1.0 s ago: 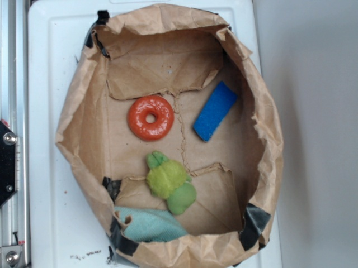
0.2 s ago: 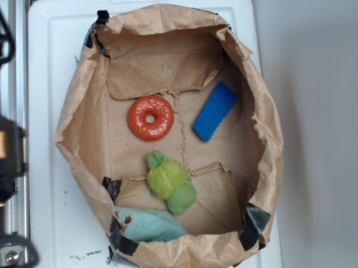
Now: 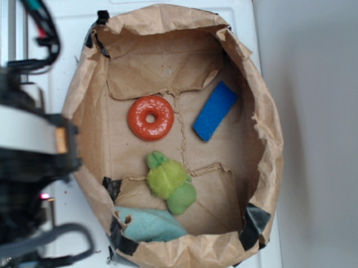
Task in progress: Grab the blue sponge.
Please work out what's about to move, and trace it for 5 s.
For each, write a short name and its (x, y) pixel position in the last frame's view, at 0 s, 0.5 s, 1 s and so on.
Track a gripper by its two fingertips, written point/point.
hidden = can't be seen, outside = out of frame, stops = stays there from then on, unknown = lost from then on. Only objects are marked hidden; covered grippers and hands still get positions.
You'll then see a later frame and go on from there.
blue sponge: (215, 111) (215, 111) (215, 111) hidden hidden (215, 111) hidden hidden (220, 106) stops
black robot gripper: (48, 126)/(48, 165) (131, 118)/(131, 159) (204, 105)/(204, 146) (217, 100)/(217, 142) (216, 100)/(216, 140) (212, 101)/(214, 139) (232, 102)/(235, 138) (243, 106)/(245, 141) (225, 104)/(230, 140) (207, 85)/(216, 120) (213, 75)/(226, 109)

